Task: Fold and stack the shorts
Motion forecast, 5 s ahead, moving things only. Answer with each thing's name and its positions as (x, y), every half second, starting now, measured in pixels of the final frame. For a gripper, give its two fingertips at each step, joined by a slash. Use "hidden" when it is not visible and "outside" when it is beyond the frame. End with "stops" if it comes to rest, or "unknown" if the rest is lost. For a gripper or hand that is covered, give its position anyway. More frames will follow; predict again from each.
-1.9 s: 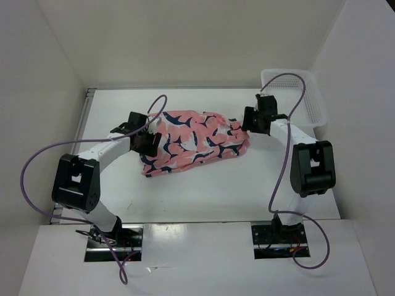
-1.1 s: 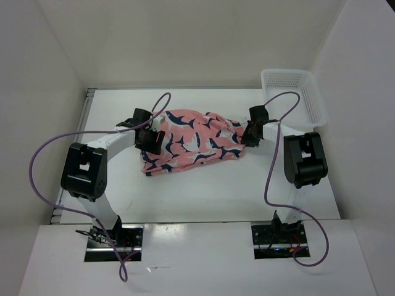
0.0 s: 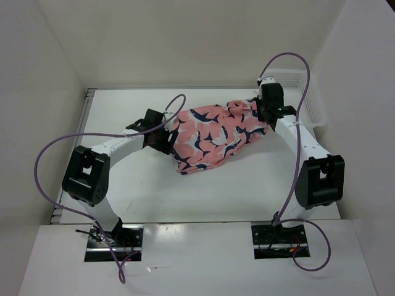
pink shark-print shorts: (214, 134) (207, 139) (199, 141) (193, 141) (188, 142) (188, 142) (185, 141) (179, 144) (178, 144) (175, 144) (175, 144)
robot's left gripper: (160, 145)/(172, 151) (170, 154)/(177, 157) (175, 155)/(175, 155) (168, 151)/(170, 152) (166, 144)/(175, 147) (160, 147)/(171, 150) (147, 144)/(158, 144) (153, 146)/(160, 146) (158, 146)/(160, 146) (143, 137)/(153, 137) (141, 116)/(155, 117)
robot's right gripper: (265, 114)/(265, 114) (228, 112)/(229, 112) (198, 121)/(199, 120) (188, 122)/(189, 121) (186, 116)/(187, 115) (188, 114)/(189, 114) (188, 114)/(189, 114) (172, 130)/(173, 130) (150, 138)/(150, 137) (141, 151)/(147, 137) (175, 149)/(181, 134)

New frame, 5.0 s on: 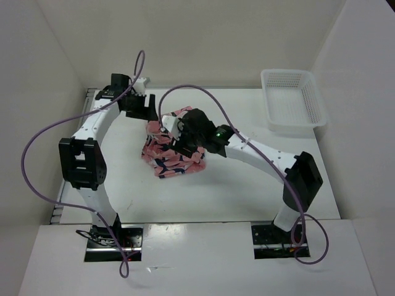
pink shark-print shorts: (175, 144) (175, 144) (175, 143) (178, 146) (180, 146) (180, 146) (182, 146) (187, 133) (190, 136) stops
robot's left gripper: (143, 117)/(158, 119) (152, 137)/(157, 137) (153, 133)/(153, 133) (155, 127)/(157, 127) (144, 119)/(158, 121) (148, 154)/(161, 155) (157, 158)/(158, 159) (159, 163)/(159, 163) (158, 156)/(167, 157) (161, 121)/(170, 123) (163, 124)/(166, 125)
robot's right gripper: (178, 151)/(183, 136) (194, 160)/(196, 156) (200, 162)/(200, 162) (202, 174)/(203, 167) (196, 112)/(205, 104) (193, 111)/(204, 109) (196, 120)/(198, 120) (200, 103)/(200, 103) (194, 105)/(207, 105) (209, 130)/(221, 127) (214, 158)/(218, 157)

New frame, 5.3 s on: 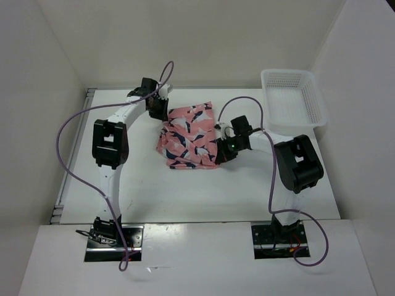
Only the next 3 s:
robot's left gripper: (166, 120)/(167, 120) (160, 118)/(170, 120) (166, 132)/(176, 136) (167, 150)/(176, 153) (162, 153)/(173, 156) (137, 116)/(155, 120) (91, 136)/(111, 133)
robot's right gripper: (216, 163)/(216, 163) (212, 162)/(220, 156) (213, 132)/(218, 129) (209, 122)/(209, 122) (210, 113)/(211, 113) (227, 100)/(232, 99) (266, 130)/(283, 127)

